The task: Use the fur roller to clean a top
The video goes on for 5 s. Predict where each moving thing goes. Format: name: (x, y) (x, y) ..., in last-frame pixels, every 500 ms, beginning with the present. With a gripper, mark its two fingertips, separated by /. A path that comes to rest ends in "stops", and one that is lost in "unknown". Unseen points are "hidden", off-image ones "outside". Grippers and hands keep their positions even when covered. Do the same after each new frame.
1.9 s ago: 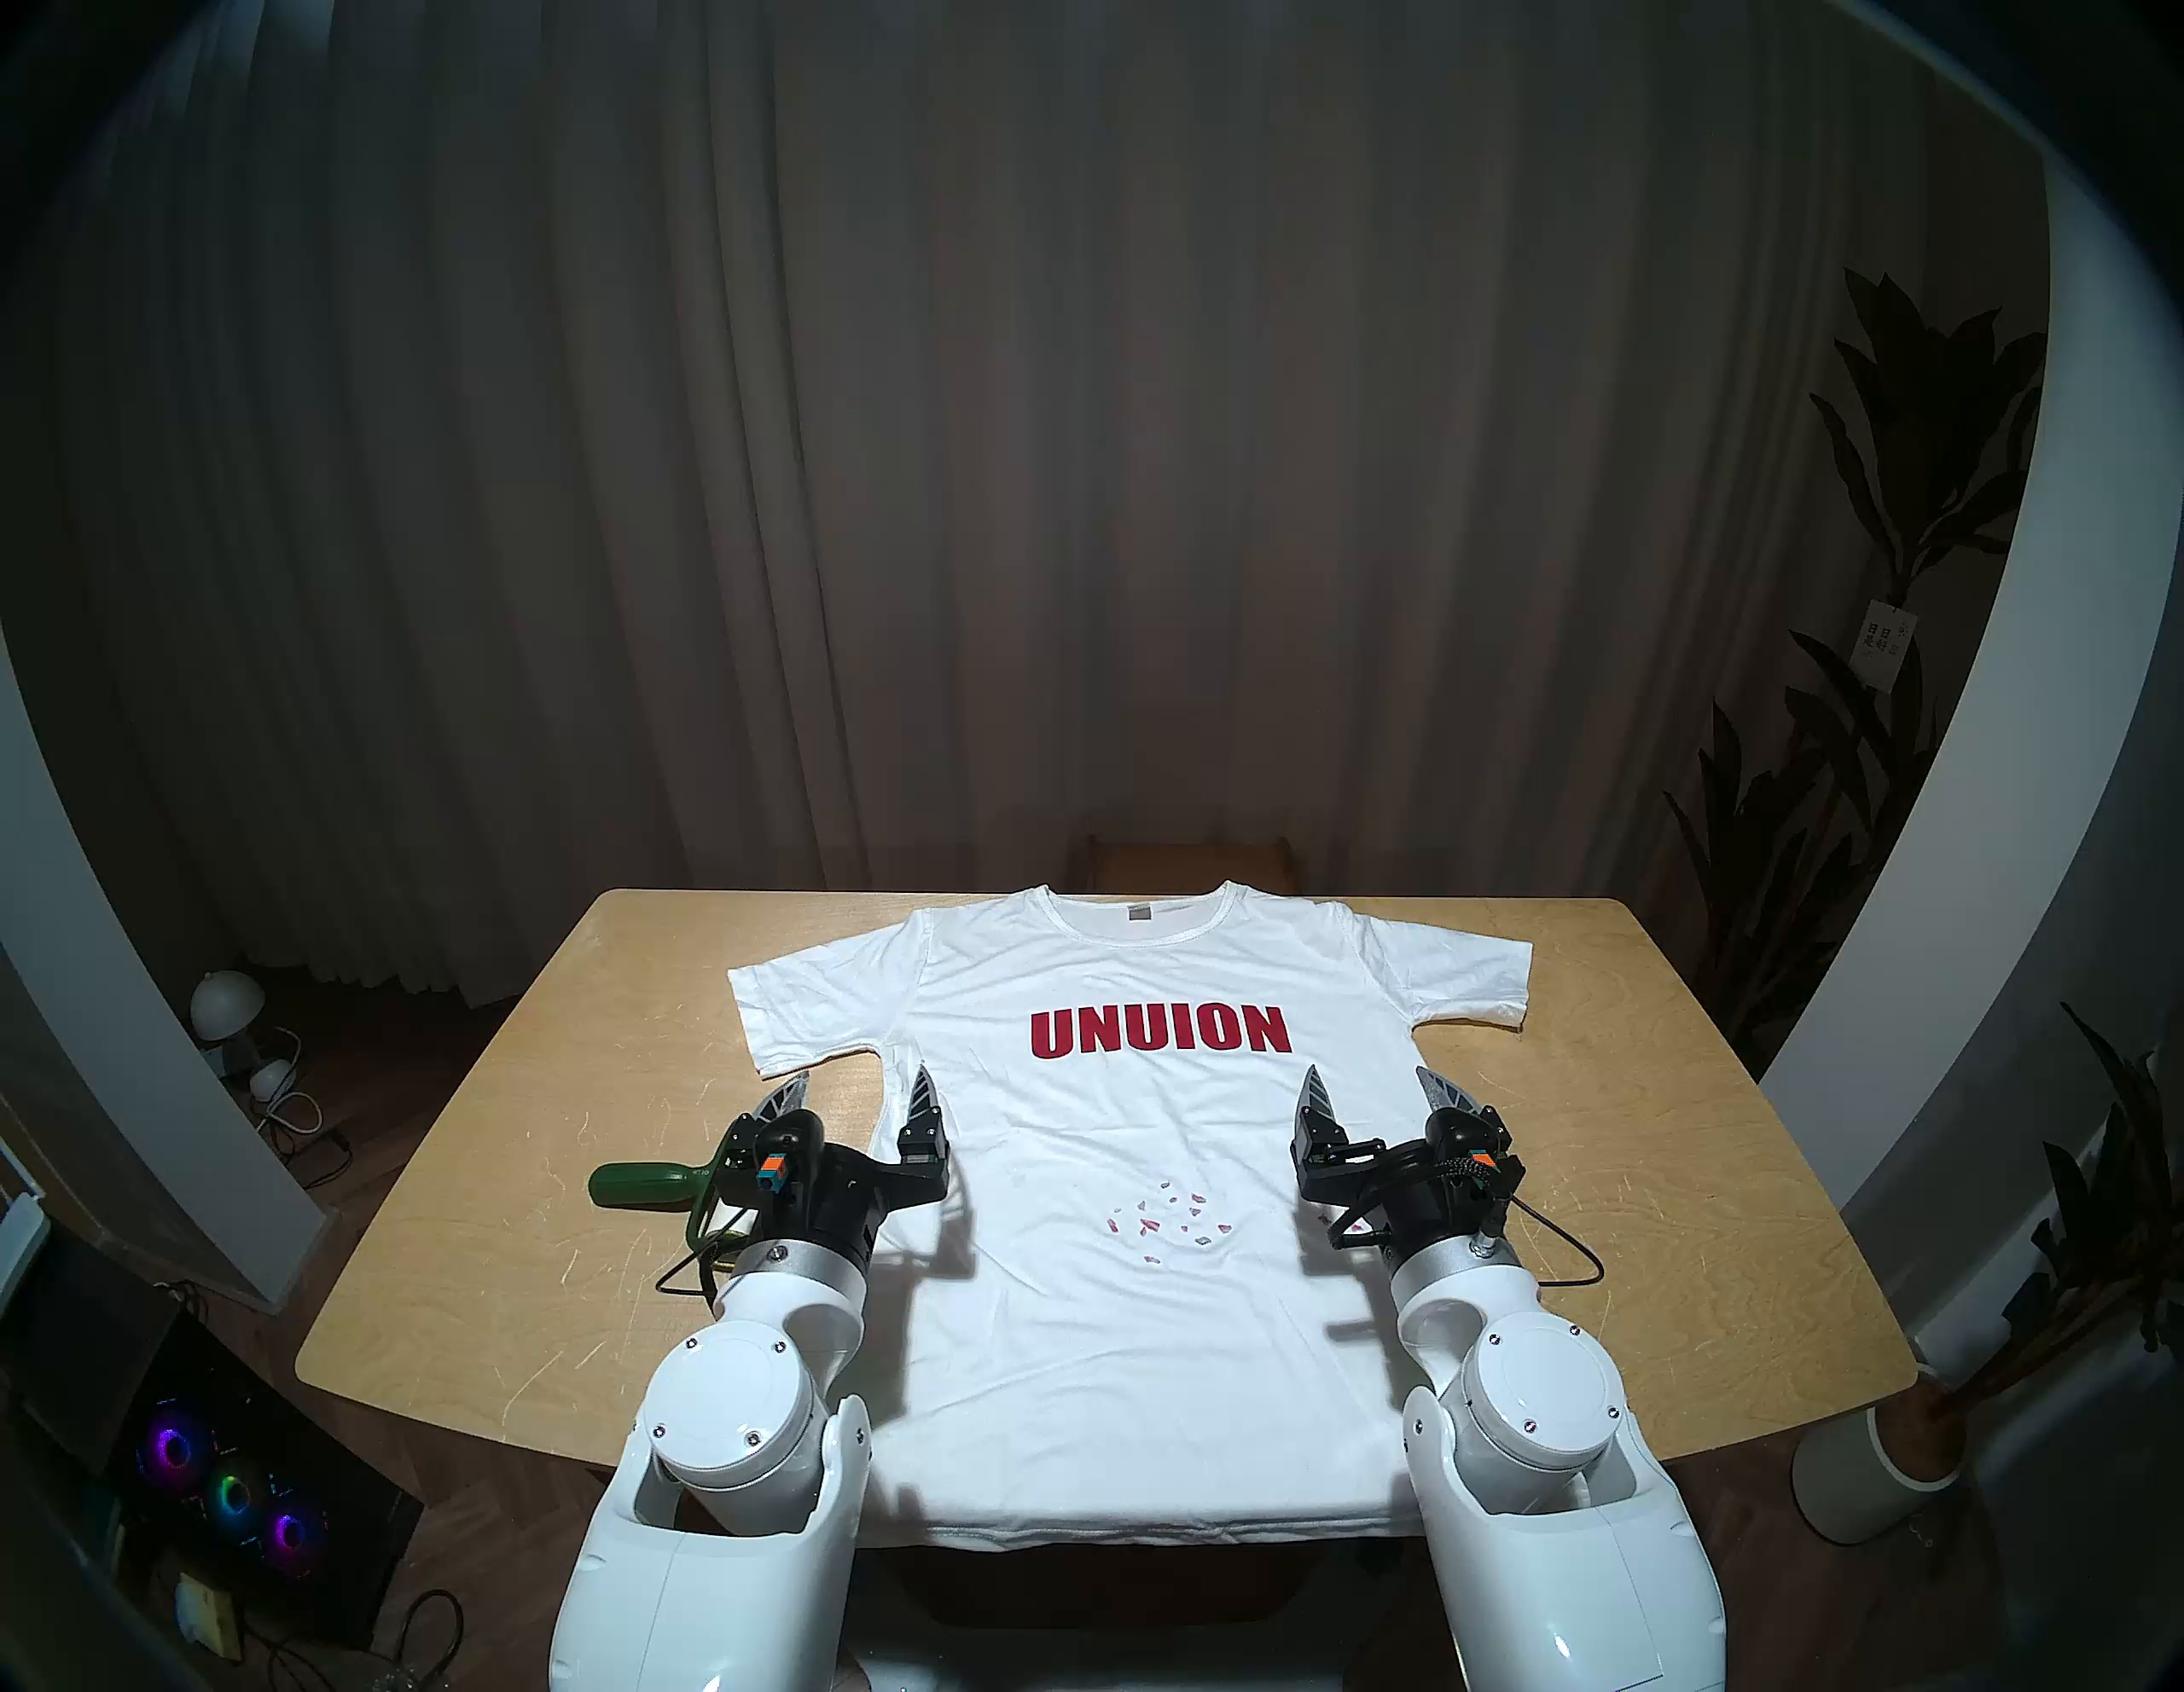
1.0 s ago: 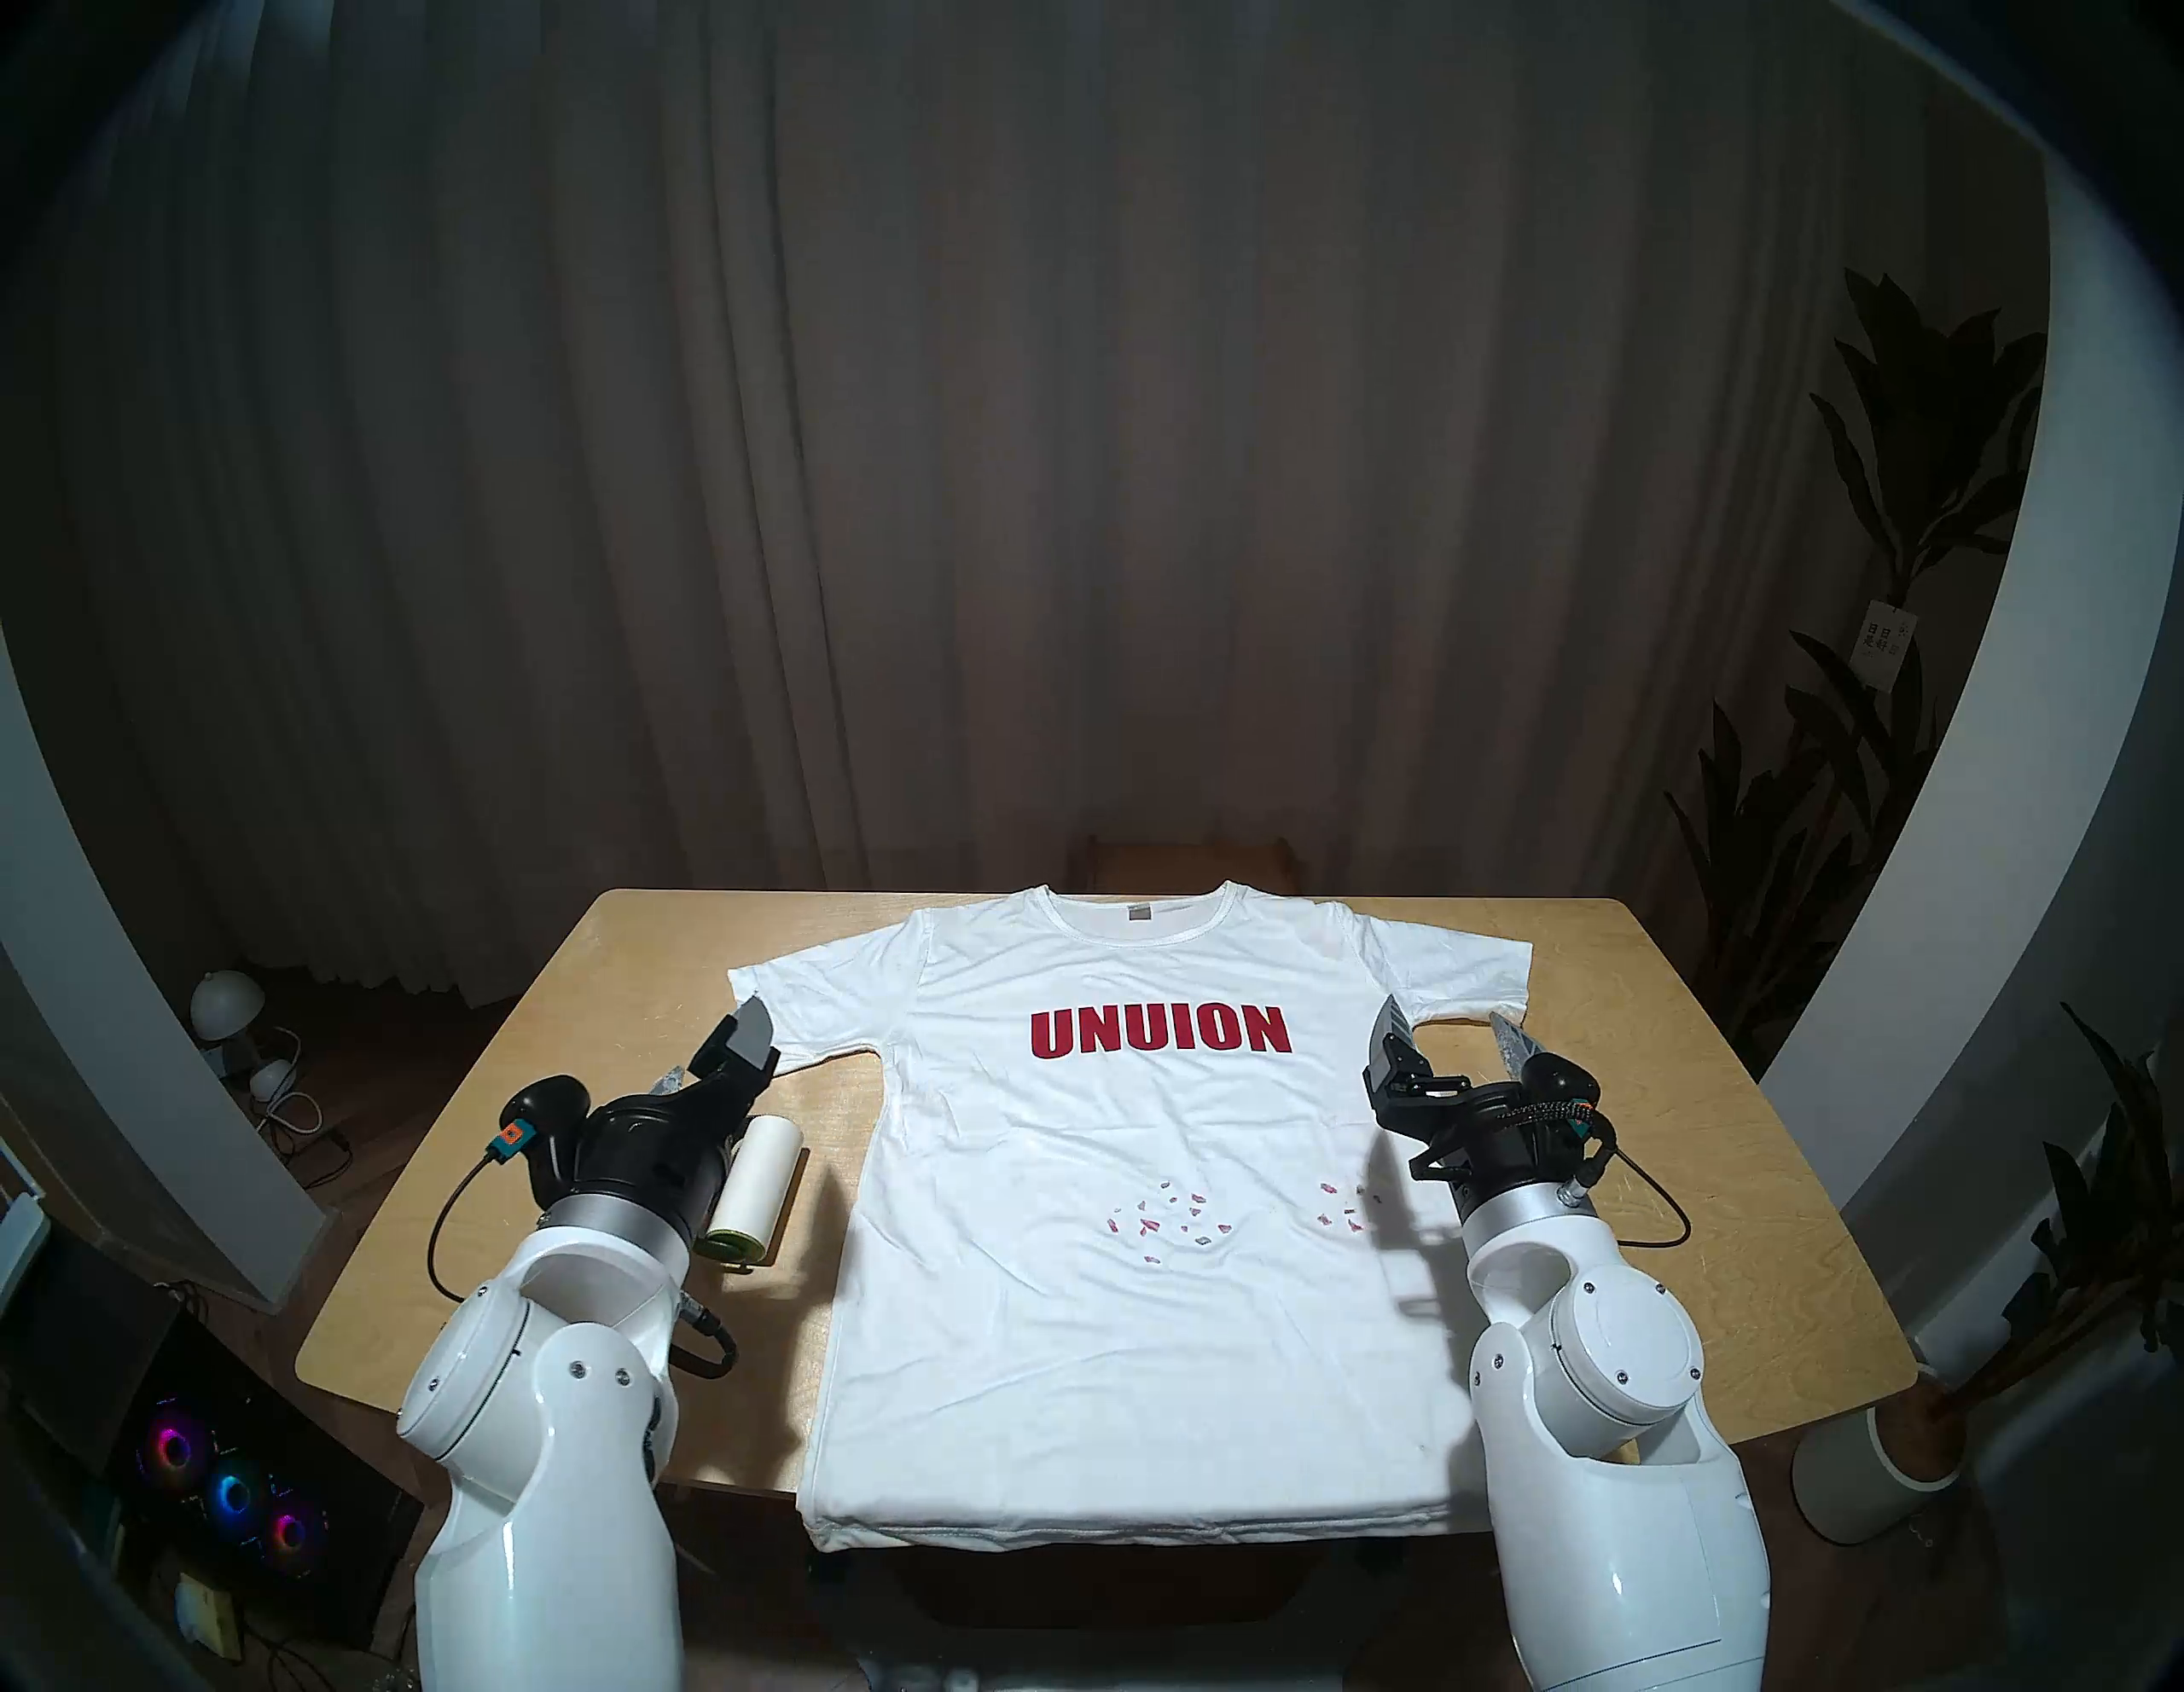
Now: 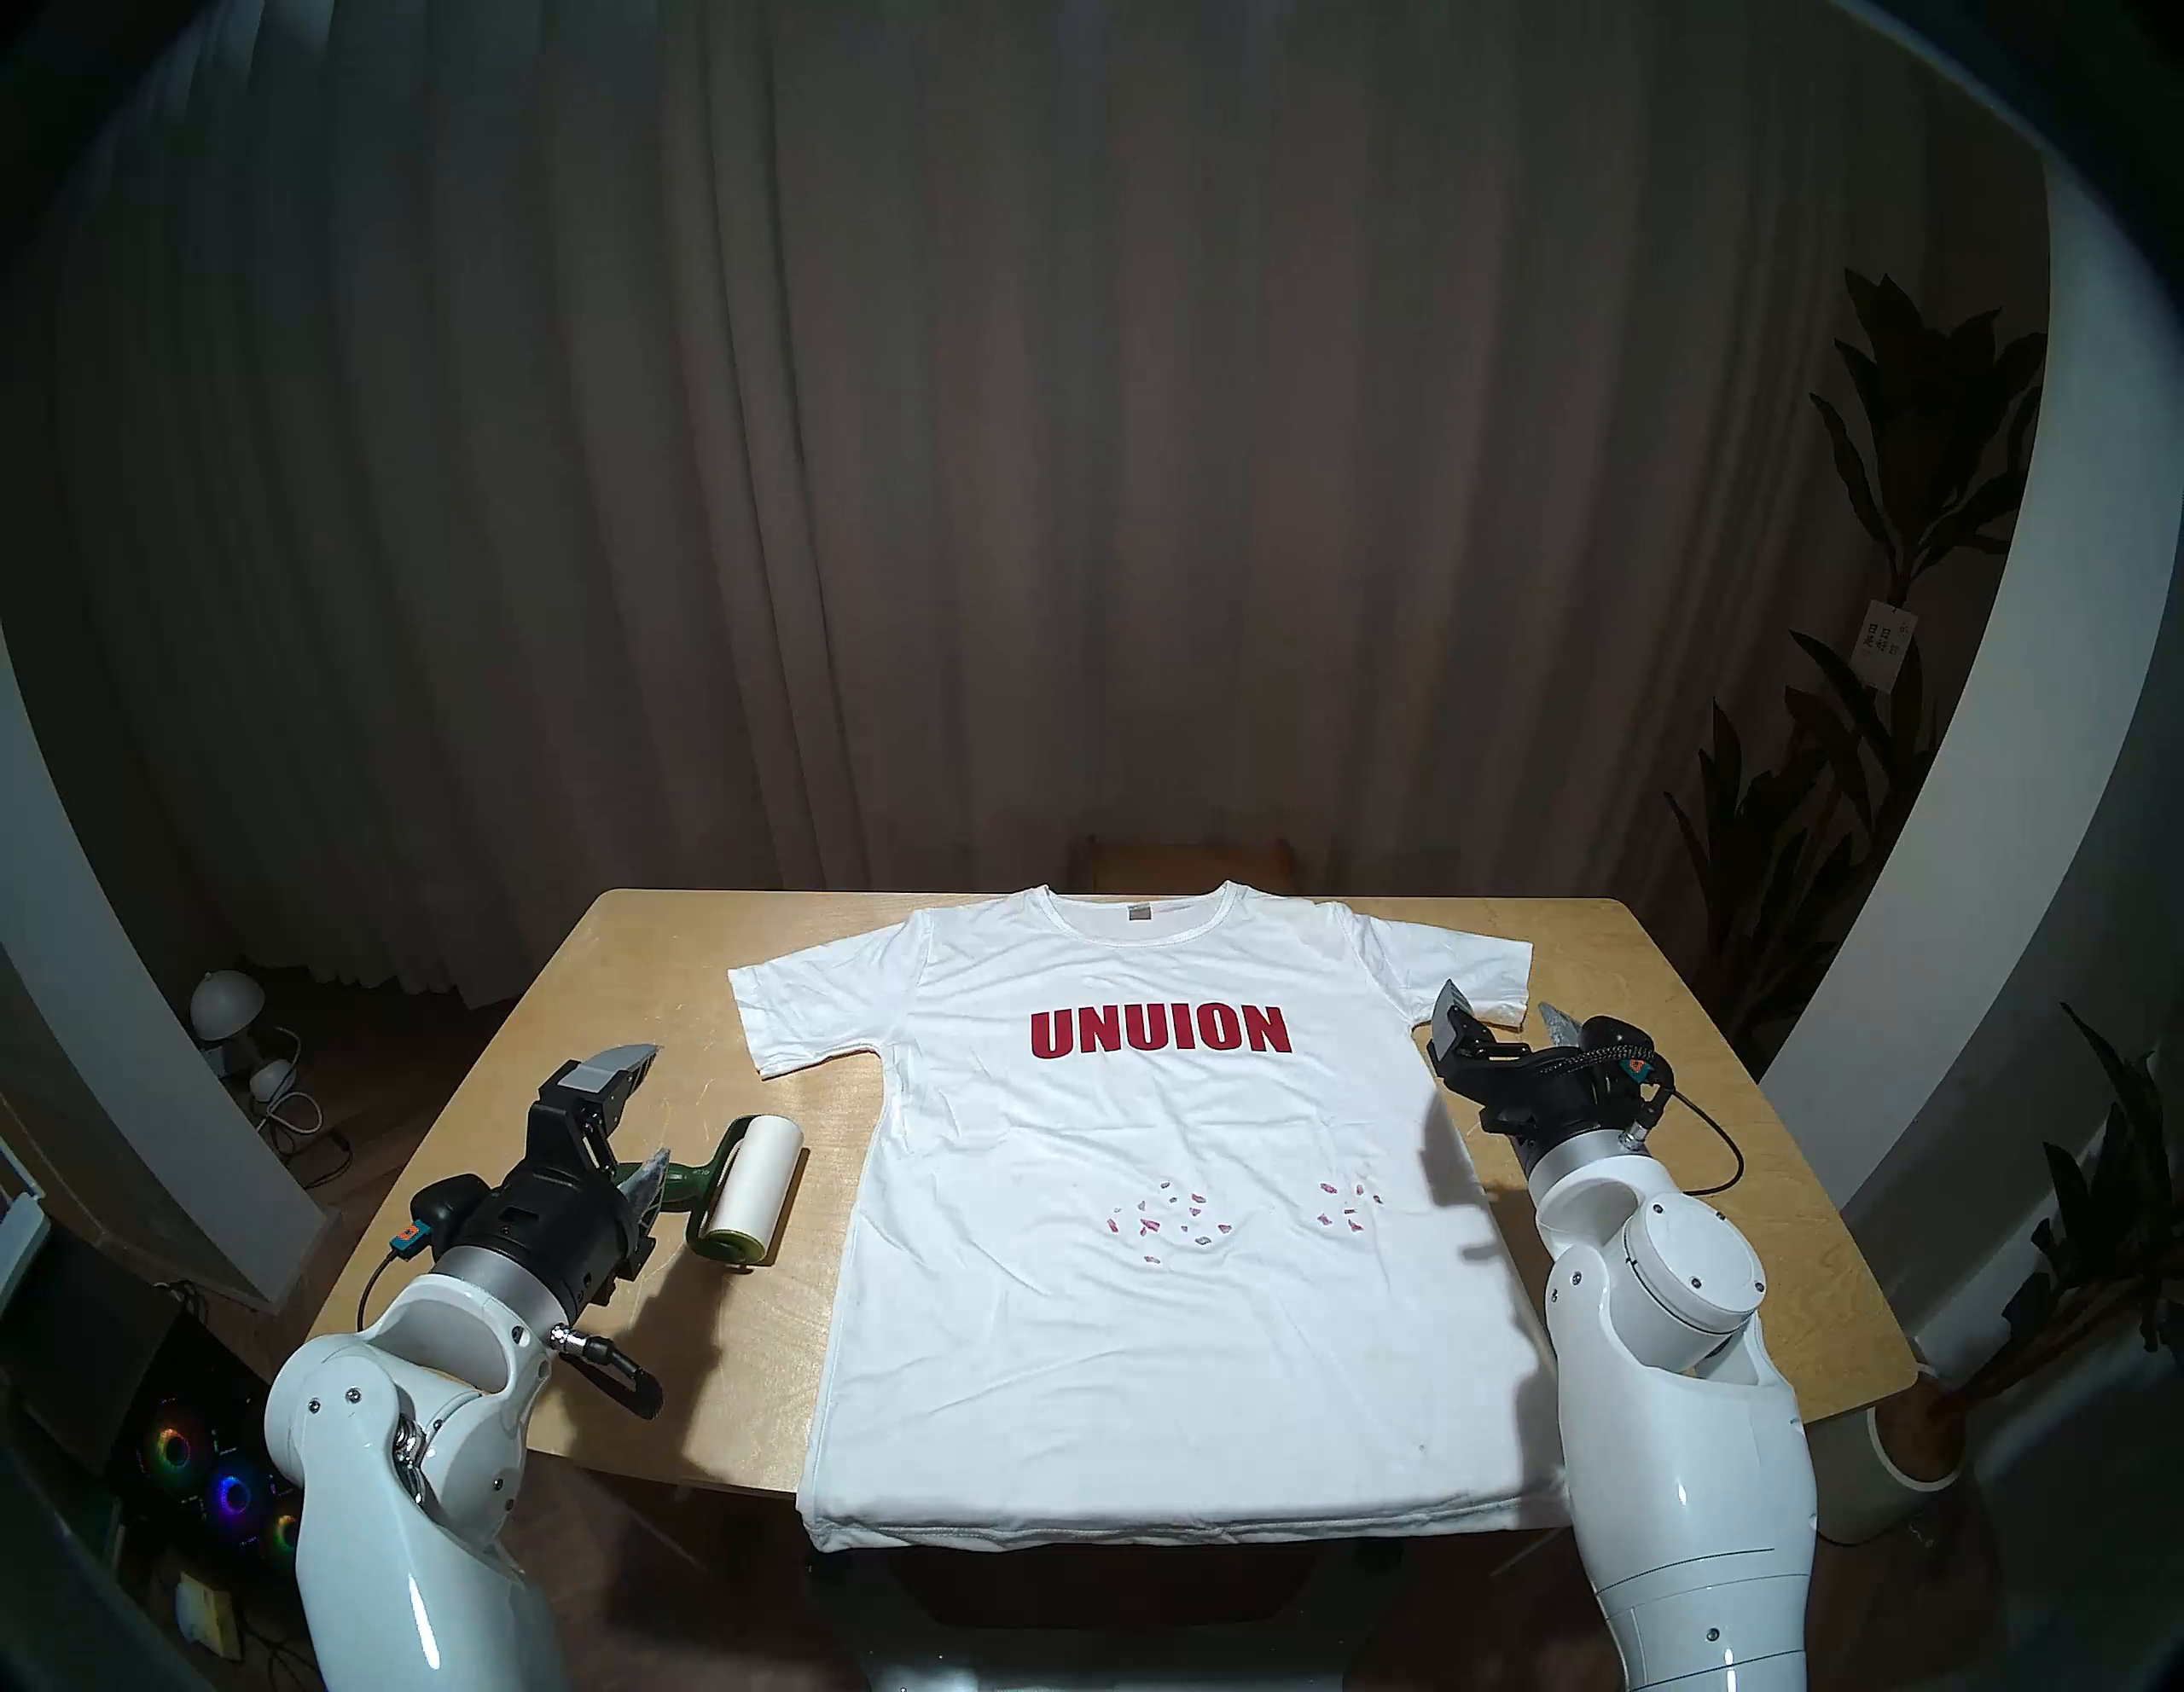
green lint roller: (717, 1190) (717, 1190) (717, 1190) (717, 1190) (717, 1190) (717, 1190) (718, 1189) (720, 1188) (695, 1151) (654, 1090) (612, 1029)
robot's left gripper: (669, 1146)/(659, 1052) (641, 1191)/(628, 1090) (644, 1207)/(630, 1111) (656, 1242)/(644, 1148) (652, 1227)/(644, 1137) (661, 1195)/(659, 1111) (669, 1170)/(666, 1089) (670, 1162)/(664, 1085) (673, 1153)/(667, 1100) (675, 1134)/(674, 1121) (556, 995)/(554, 983)
robot's right gripper: (1534, 1005)/(1446, 984) (1557, 994)/(1471, 975) (1561, 986)/(1476, 969) (1542, 977)/(1454, 965) (1538, 960)/(1448, 952) (1536, 953)/(1445, 943) (1540, 947)/(1447, 936) (1556, 943)/(1462, 933) (1562, 941)/(1468, 931) (1562, 939)/(1470, 929) (1489, 954)/(1400, 946)

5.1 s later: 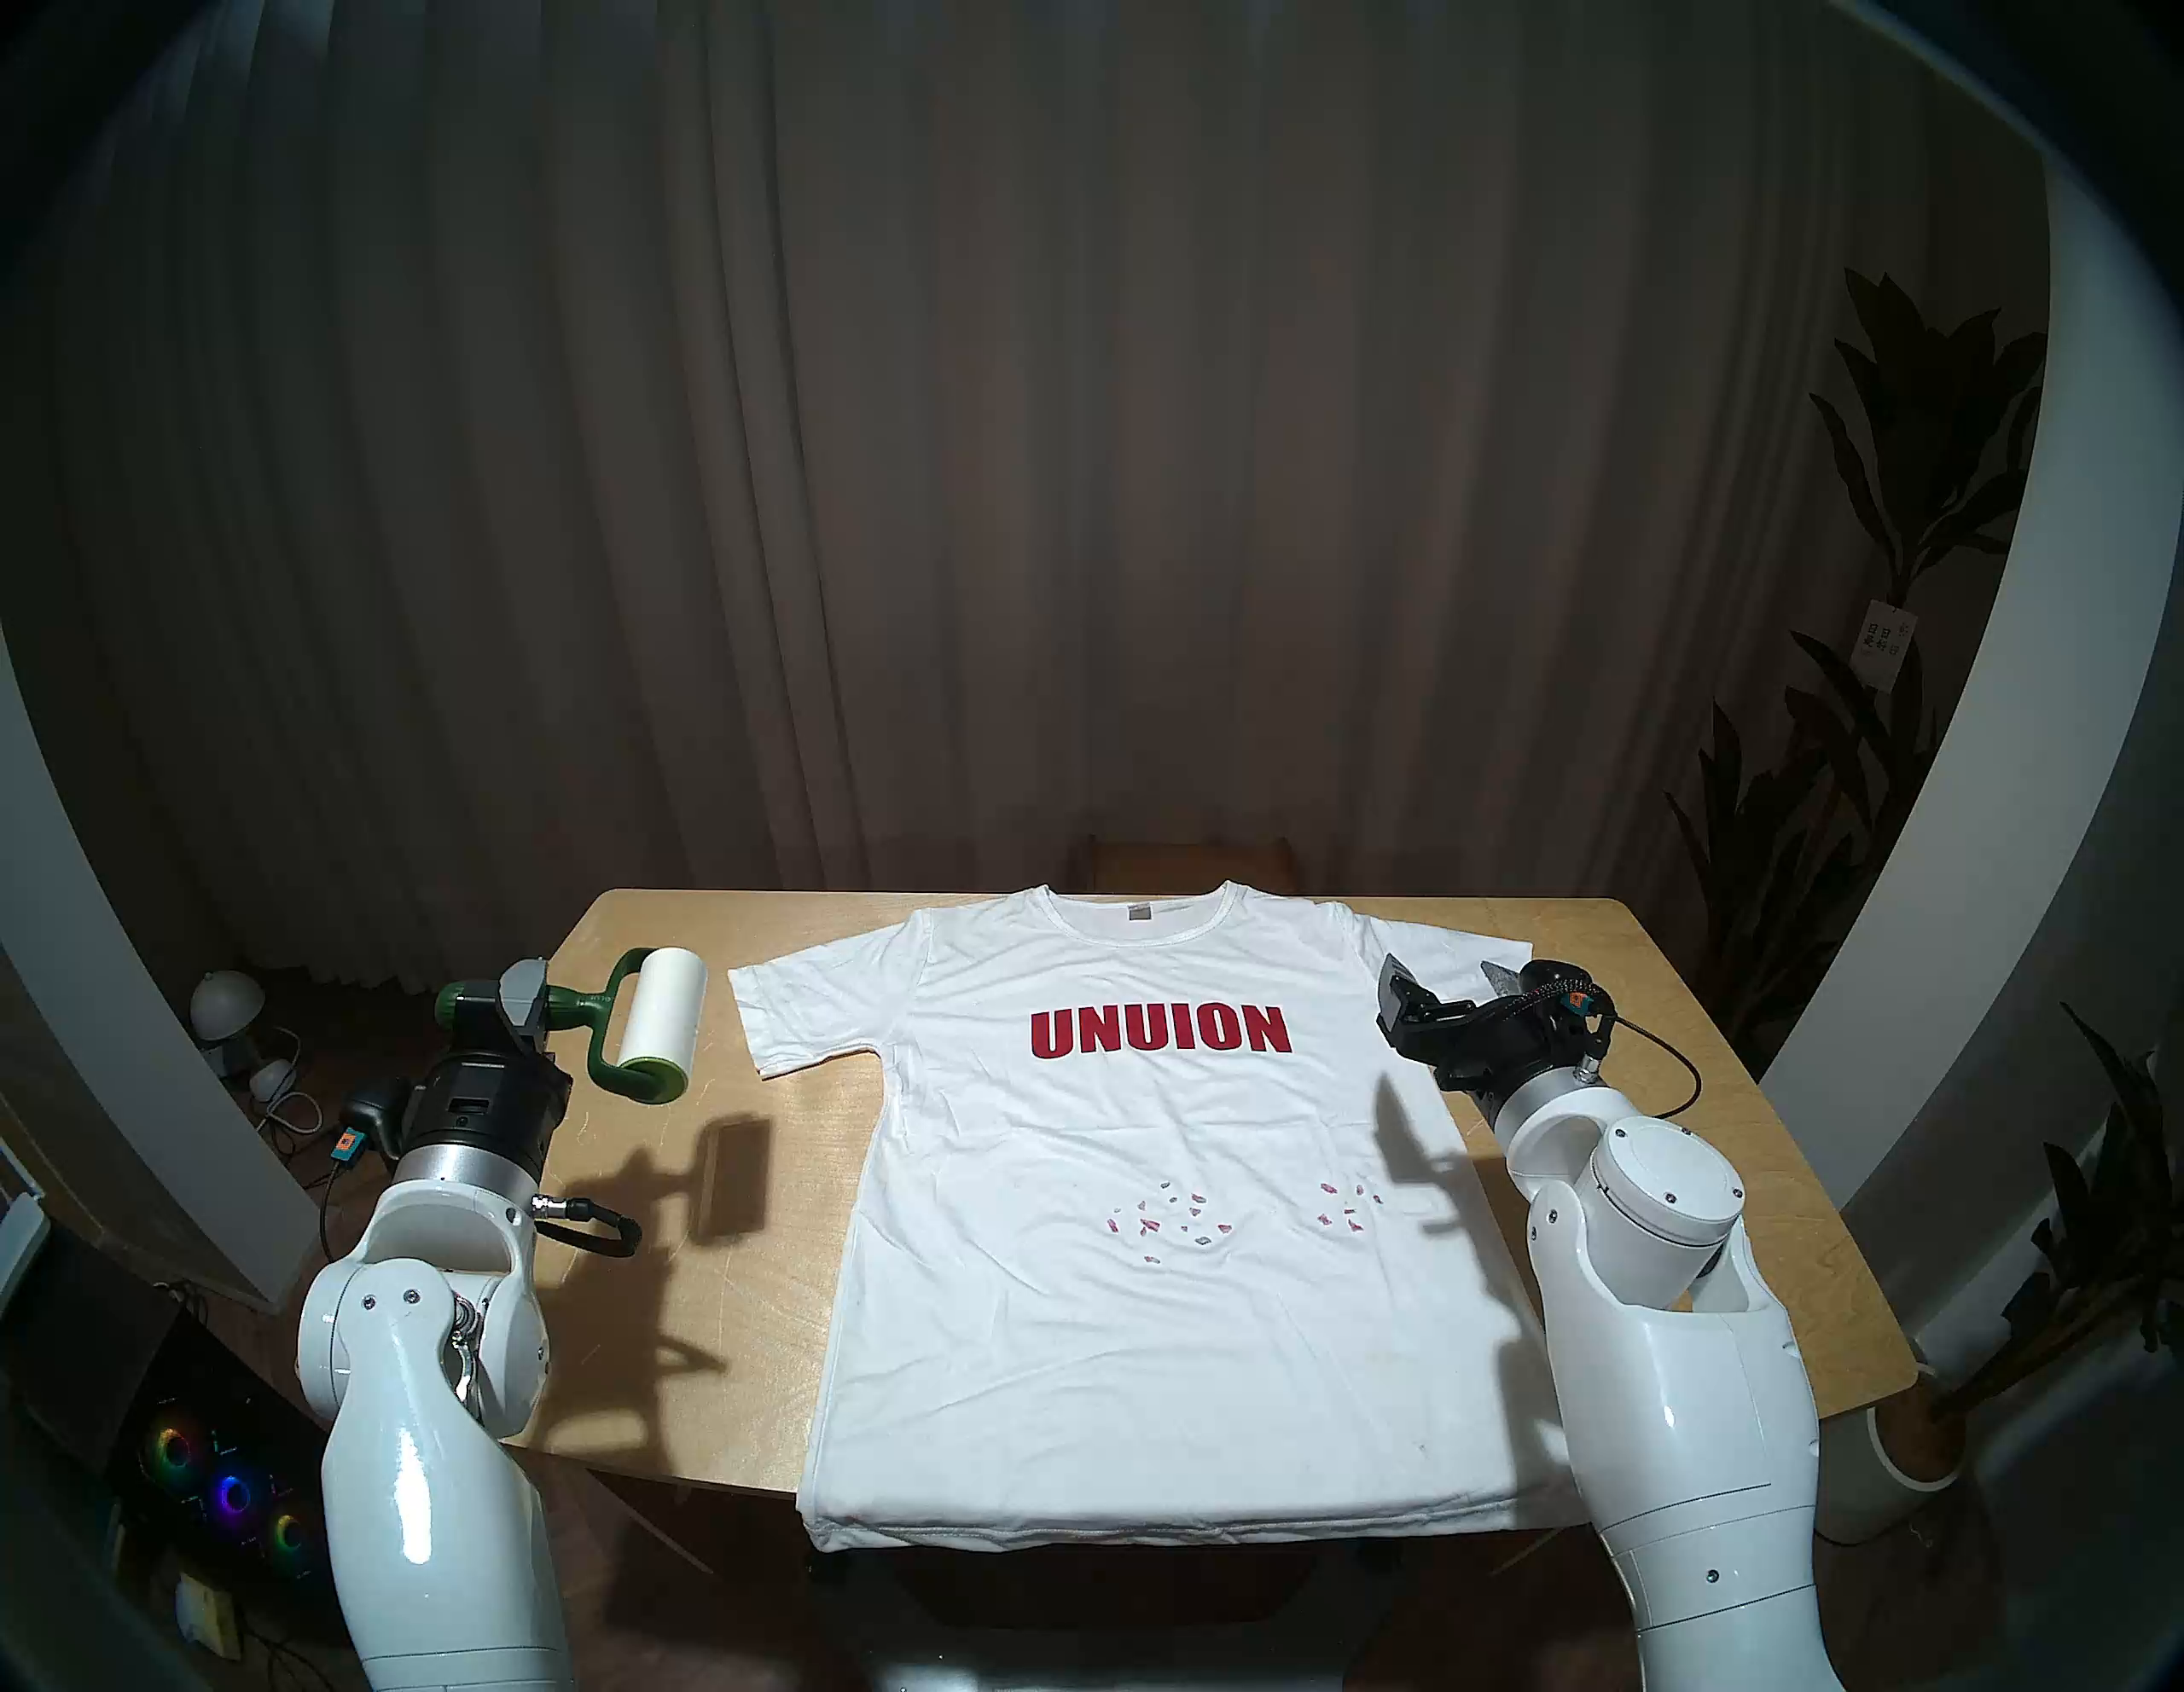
green lint roller: (604, 1017) (662, 1003) (795, 1020) (894, 1023) (949, 1040) (1016, 1042) (1083, 1043) (1145, 1052) (1203, 1070) (1268, 1086) (1282, 1099)
robot's left gripper: (546, 974)/(544, 961) (603, 943)/(602, 932) (739, 956)/(743, 945) (849, 954)/(856, 944) (912, 968)/(920, 960) (1002, 957)/(1012, 948) (1049, 943)/(1060, 934) (1102, 970)/(1113, 961) (1152, 1006)/(1164, 998) (1211, 1001)/(1223, 994) (1267, 1017)/(1278, 1010)
robot's right gripper: (1478, 964)/(1389, 956) (1537, 973)/(1447, 977) (1570, 1064)/(1479, 1078) (1565, 1095)/(1476, 1120) (1572, 1079)/(1489, 1112) (1544, 1084)/(1465, 1122) (1557, 1090)/(1477, 1129) (1531, 1085)/(1450, 1125) (1531, 1083)/(1449, 1124) (1546, 1084)/(1465, 1127) (1562, 1096)/(1480, 1139)

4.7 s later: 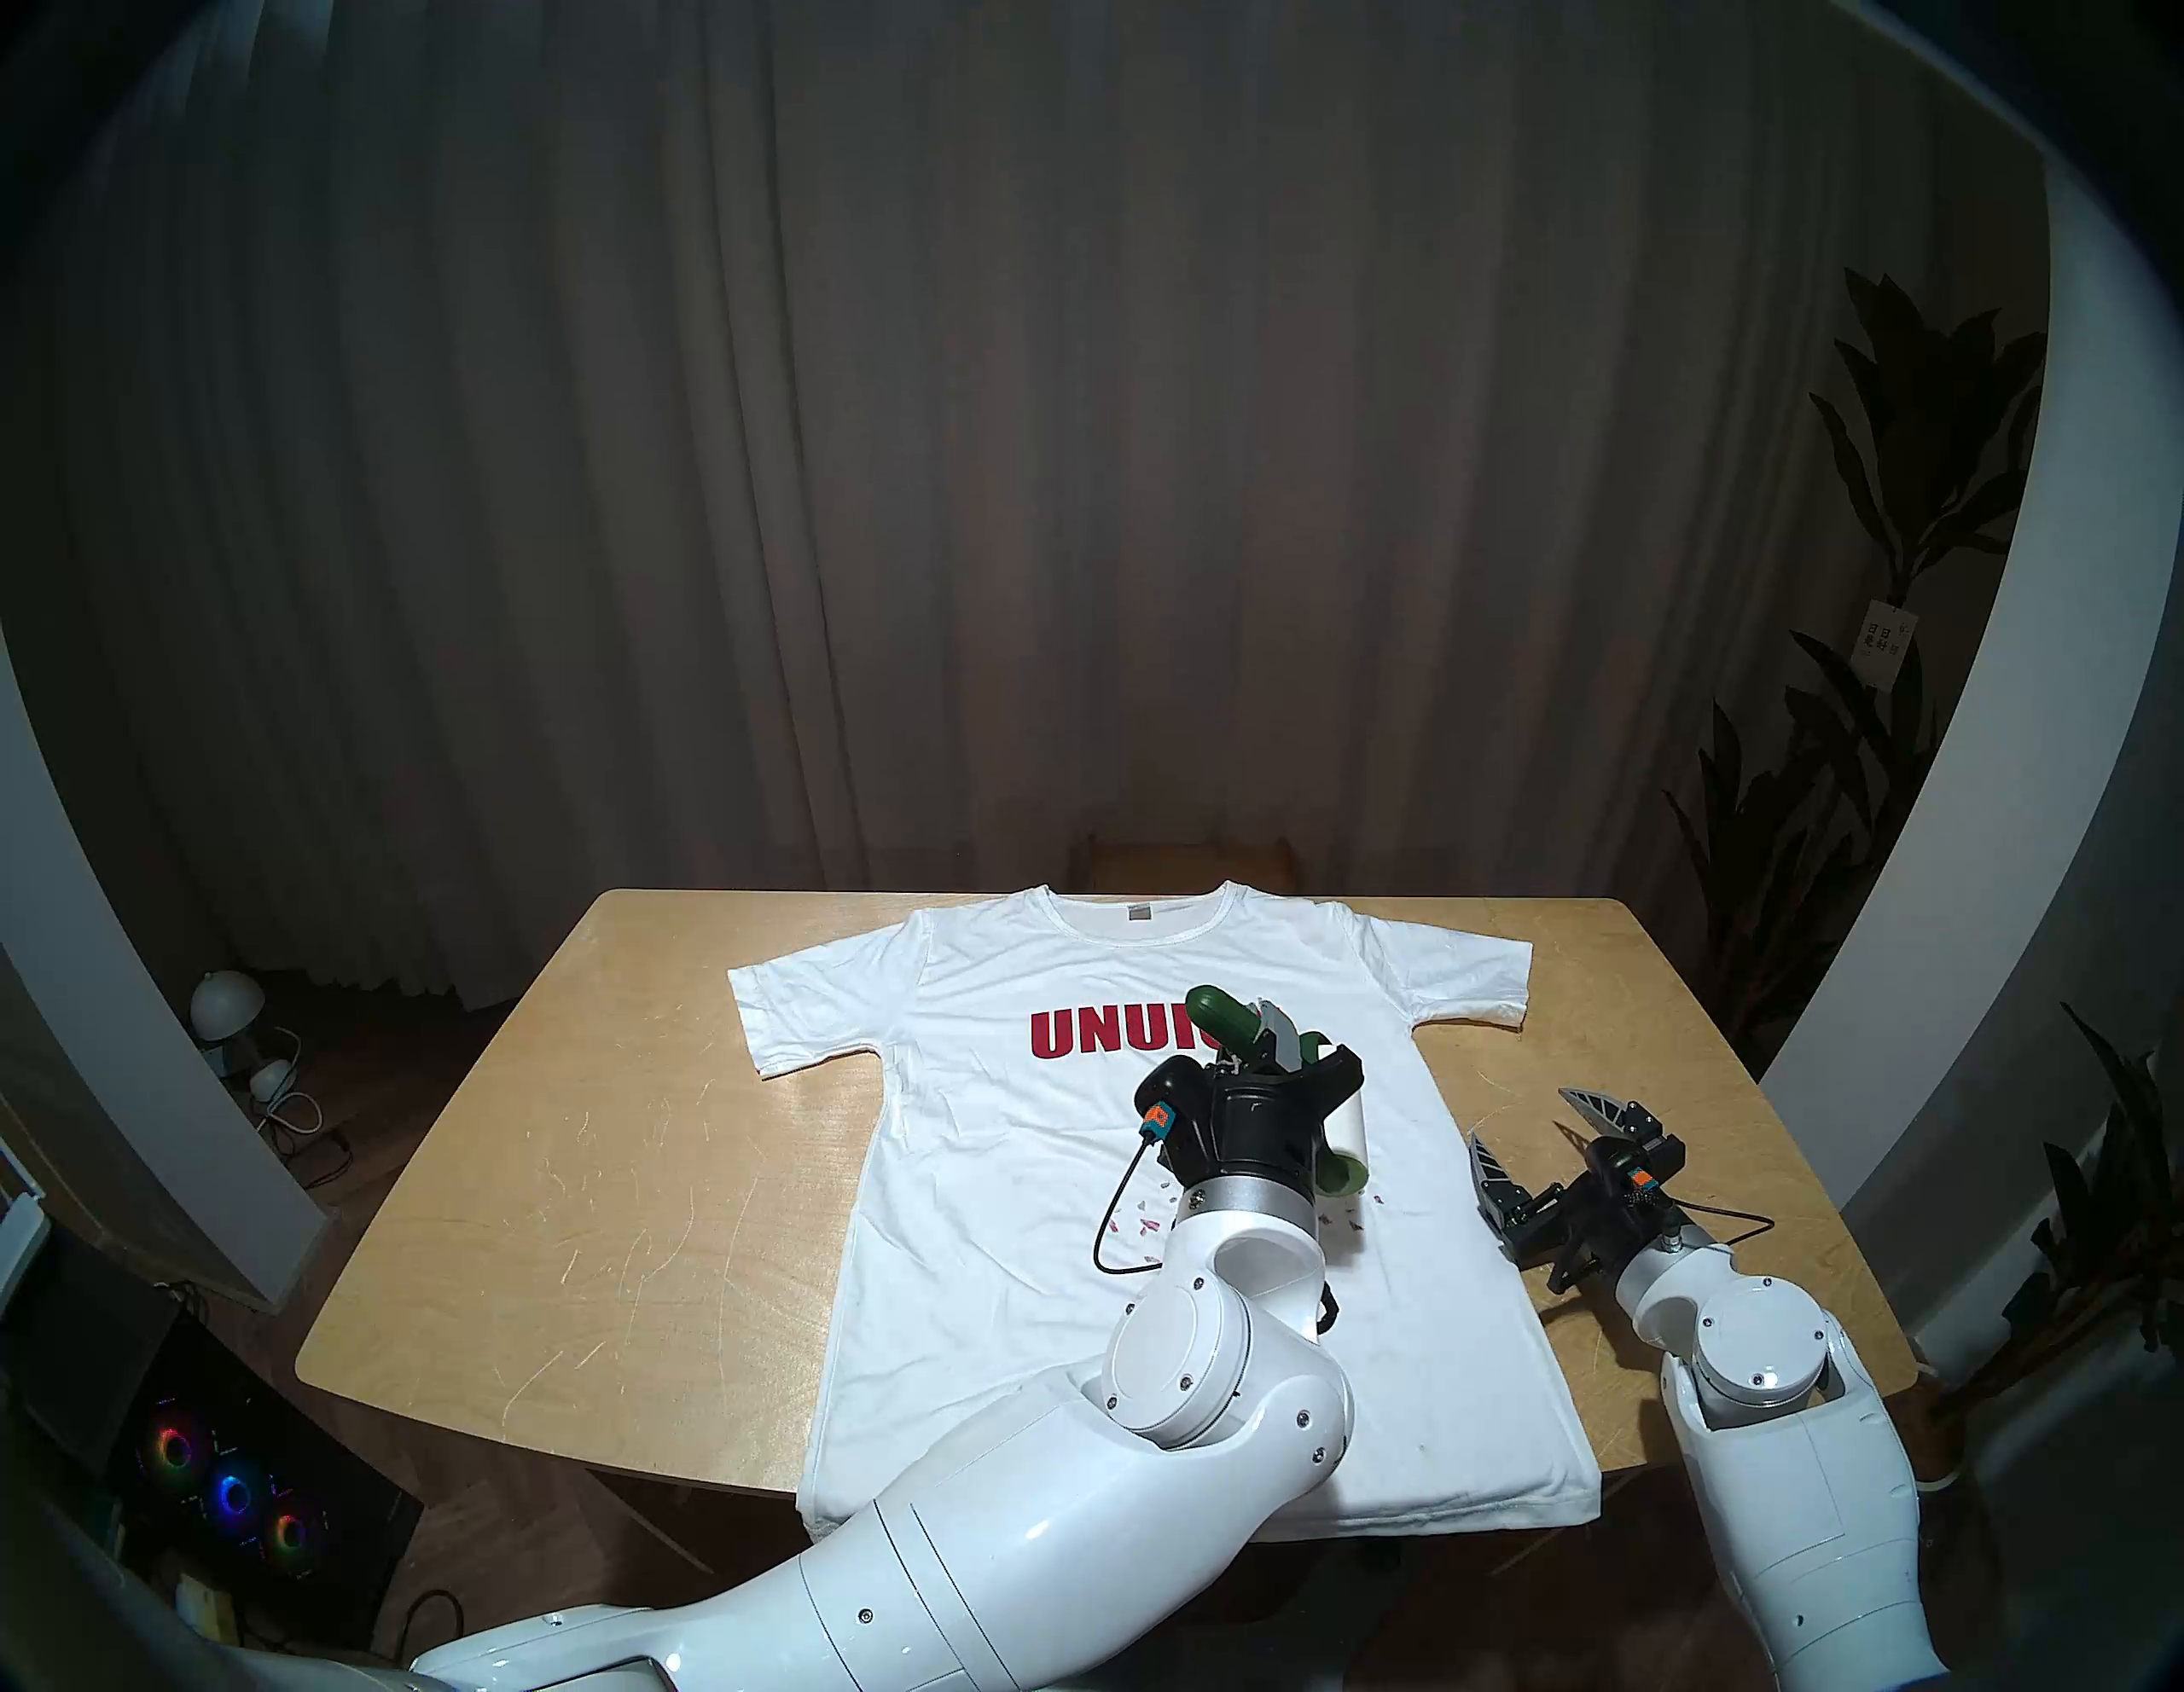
green lint roller: (1293, 1092) (1275, 1104) (1256, 1116) (1237, 1137) (1240, 1151) (1291, 1134) (1349, 1130) (1377, 1153) (1389, 1137) (1397, 1147) (1405, 1166)
robot's left gripper: (1254, 1009)/(1266, 1001) (1241, 1009)/(1252, 1002) (1218, 1033)/(1229, 1026) (1181, 1050)/(1192, 1042) (1200, 1077)/(1211, 1069) (1256, 1059)/(1268, 1052) (1320, 1057)/(1331, 1049) (1335, 1082)/(1347, 1075) (1366, 1057)/(1378, 1049) (1359, 1077)/(1370, 1069) (1373, 1096)/(1385, 1090)

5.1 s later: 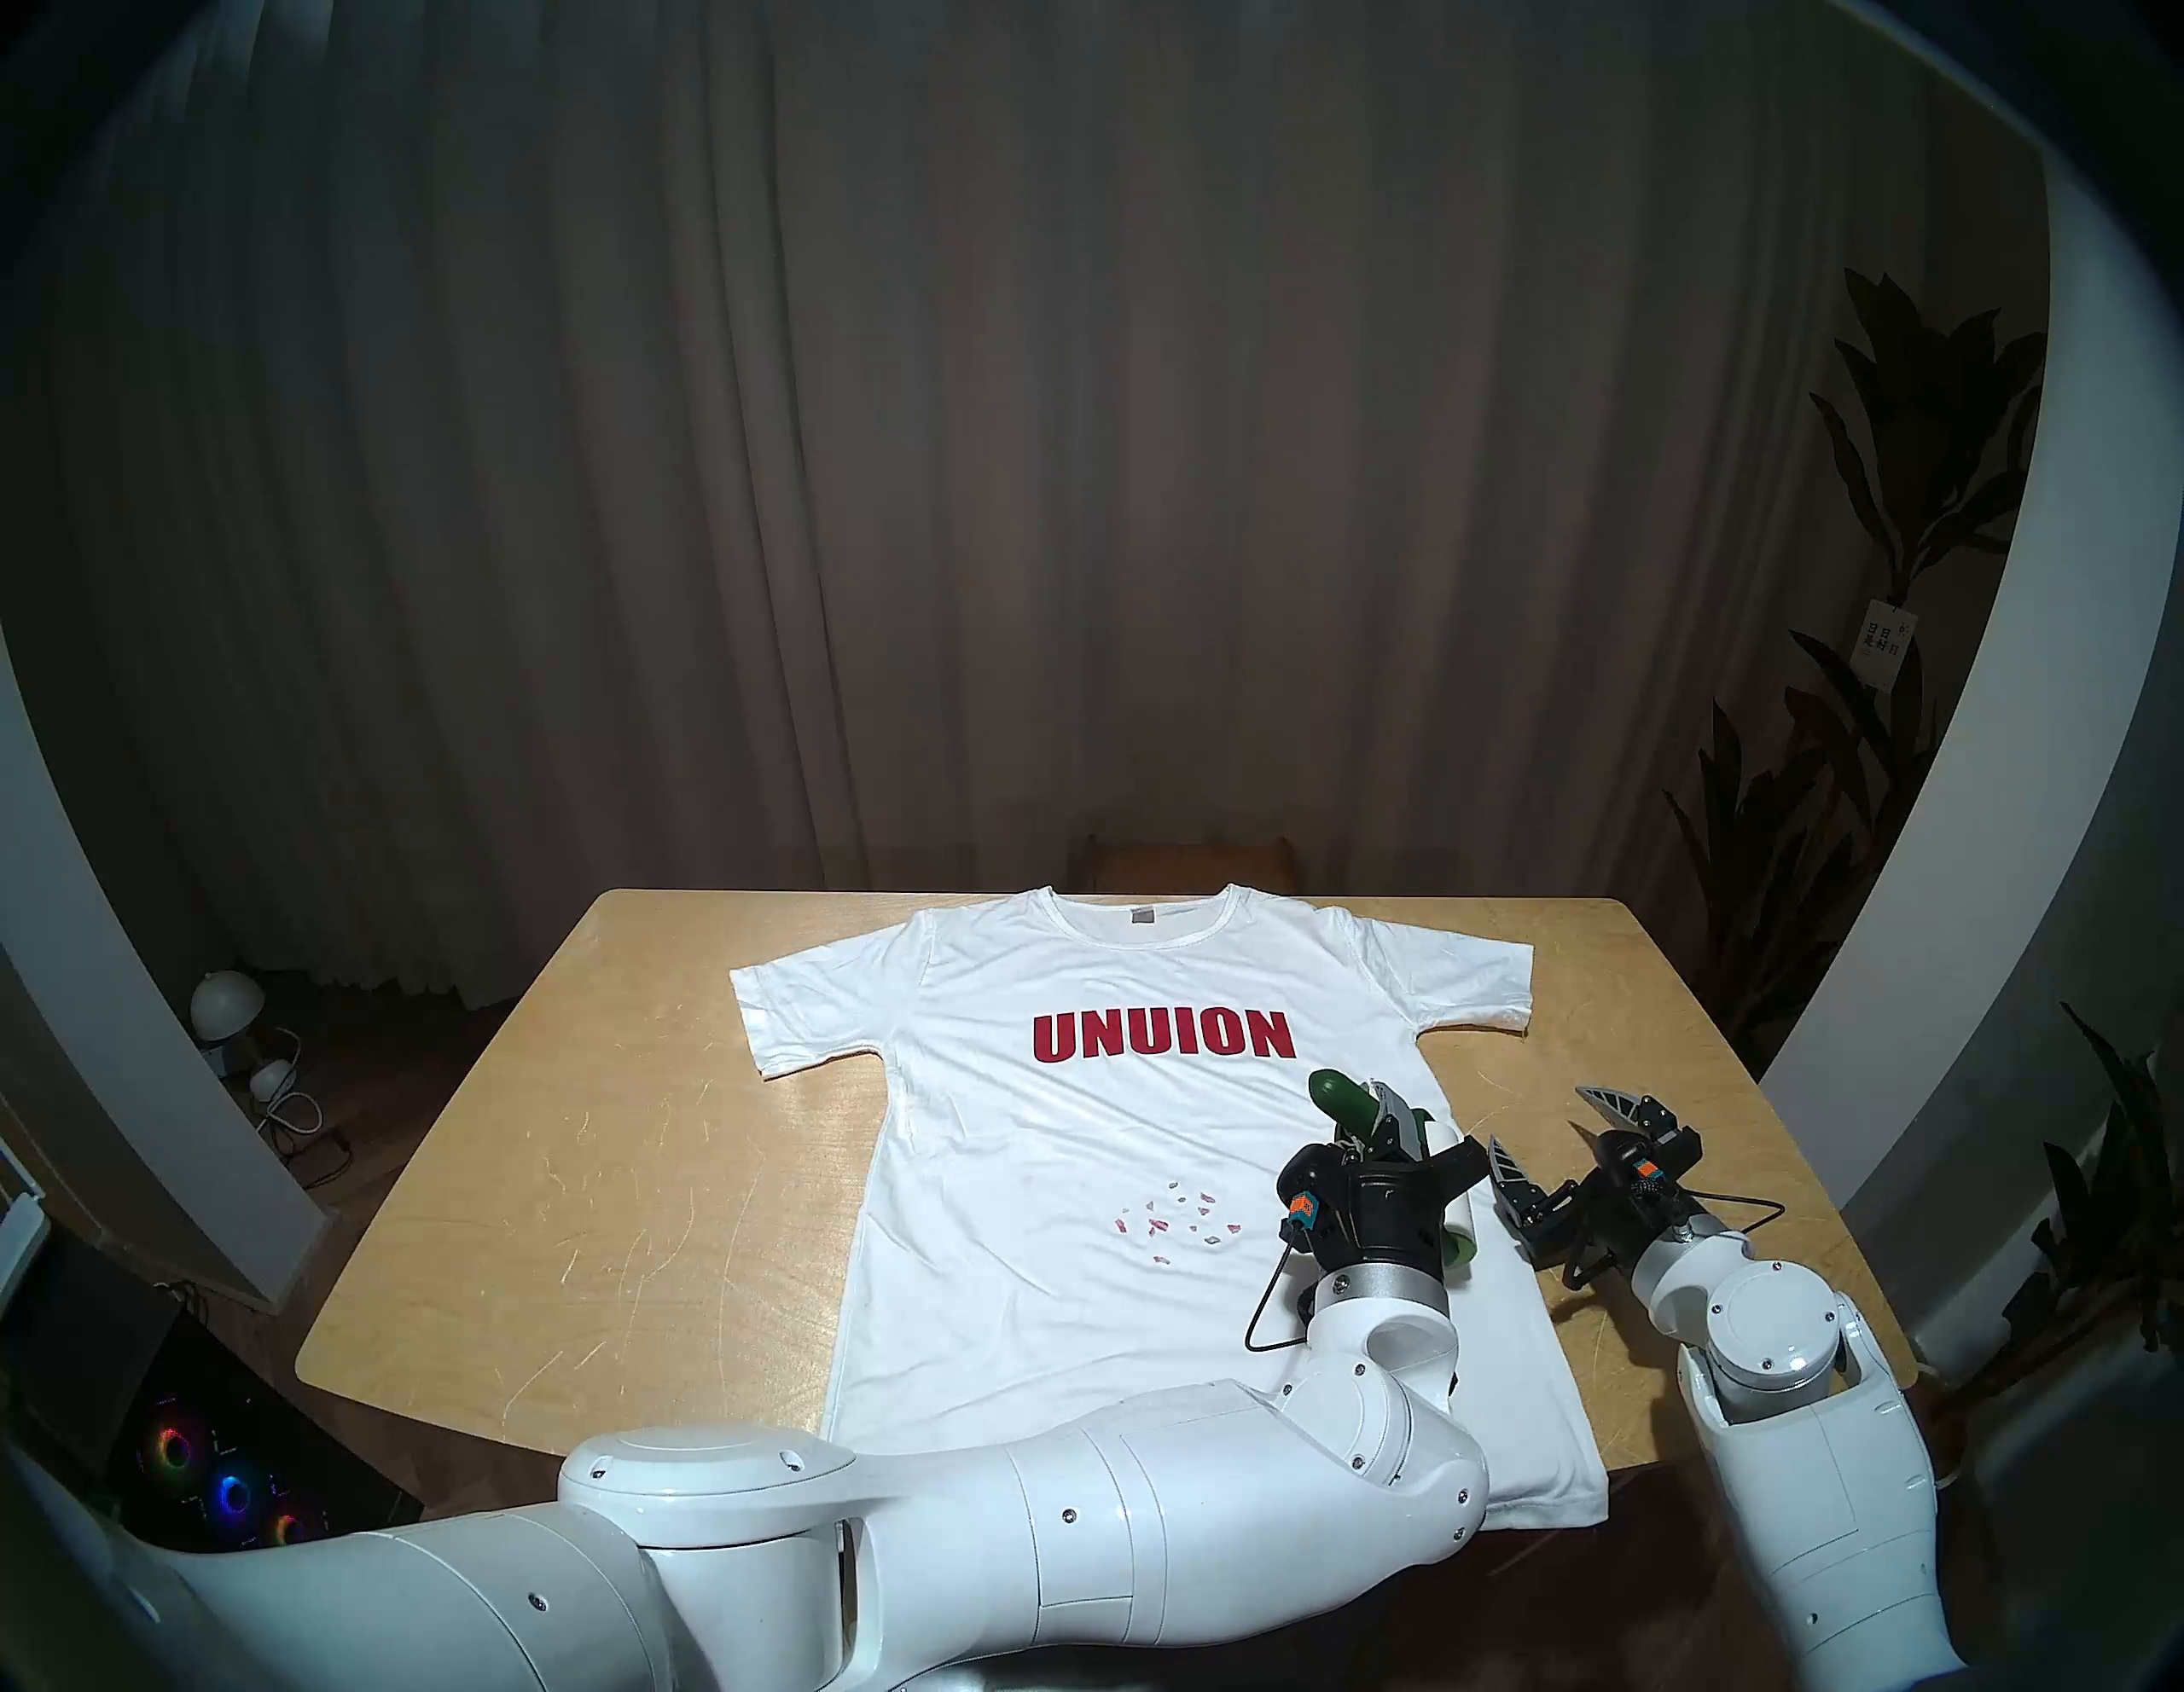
green lint roller: (1406, 1170) (1399, 1173) (1375, 1170) (1351, 1170) (1332, 1170) (1303, 1168) (1267, 1163) (1239, 1162) (1223, 1163) stops
robot's left gripper: (1373, 1093)/(1385, 1086) (1369, 1099)/(1381, 1093) (1347, 1092)/(1358, 1086) (1315, 1095)/(1326, 1089) (1295, 1107)/(1305, 1101) (1253, 1105)/(1263, 1098) (1211, 1104)/(1220, 1097) (1176, 1101)/(1185, 1093) stops
robot's right gripper: (1571, 1092)/(1490, 1139) (1561, 1093)/(1481, 1139) (1557, 1090)/(1477, 1135) (1557, 1085)/(1477, 1130) (1550, 1076)/(1473, 1122) (1543, 1074)/(1469, 1118) (1542, 1074)/(1469, 1120) (1537, 1077)/(1463, 1121) (1555, 1117)/(1475, 1147) (1582, 1112)/(1499, 1134) (1556, 1060)/(1474, 1078)

